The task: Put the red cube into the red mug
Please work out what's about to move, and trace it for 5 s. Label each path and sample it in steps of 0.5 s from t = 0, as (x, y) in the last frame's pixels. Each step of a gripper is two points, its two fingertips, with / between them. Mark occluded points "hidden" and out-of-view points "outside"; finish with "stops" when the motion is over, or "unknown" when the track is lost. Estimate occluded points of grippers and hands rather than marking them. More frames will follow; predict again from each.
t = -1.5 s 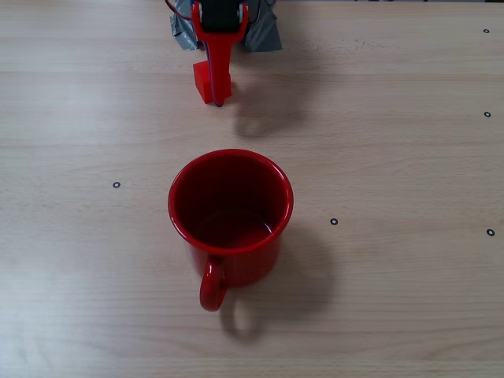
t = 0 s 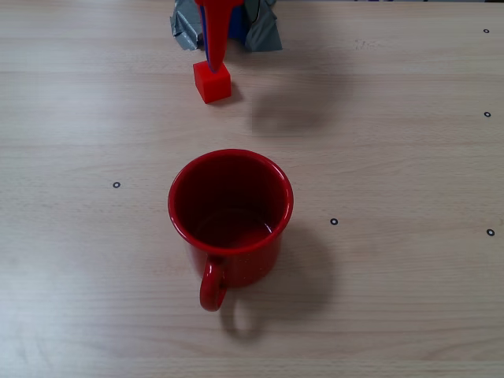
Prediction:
red cube: (212, 80) (212, 80) (212, 80) (212, 80) (212, 80) (212, 80) (212, 80) (211, 79) (209, 70) (198, 58) (193, 47)
red and blue gripper: (214, 71)/(213, 72) (216, 70)/(210, 63) (218, 69)/(207, 53) (221, 69)/(204, 43) (238, 82)/(198, 41) (237, 100)/(198, 59) (234, 107)/(202, 71) (222, 101)/(203, 75) (214, 90)/(202, 68) (202, 77)/(194, 58) (195, 62)/(190, 50)

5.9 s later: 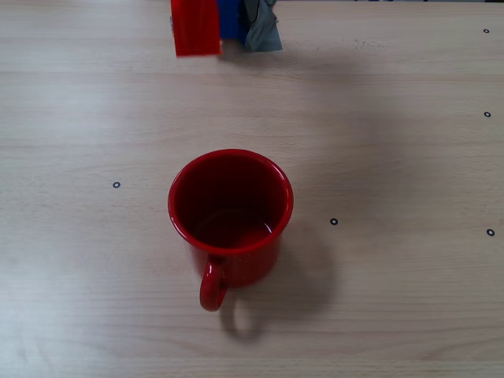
red cube: (195, 24) (226, 120) (243, 178) (241, 201) (241, 221) (242, 228) stops
red and blue gripper: (194, 30)/(195, 35) (226, 137)/(225, 118) (245, 198)/(240, 170) (244, 222)/(238, 181) (247, 244)/(238, 184) (234, 203)/(226, 152) (210, 122)/(206, 99) (189, 41)/(190, 44) outside (202, 53)/(202, 56) (216, 87)/(215, 89)

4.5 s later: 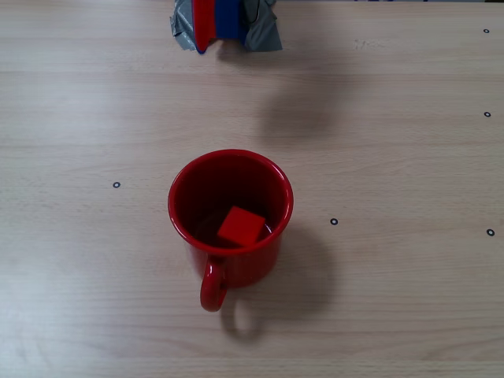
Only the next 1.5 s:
red and blue gripper: (201, 50)/(201, 54) (215, 84)/(214, 87) (223, 105)/(222, 106) (223, 105)/(222, 106)

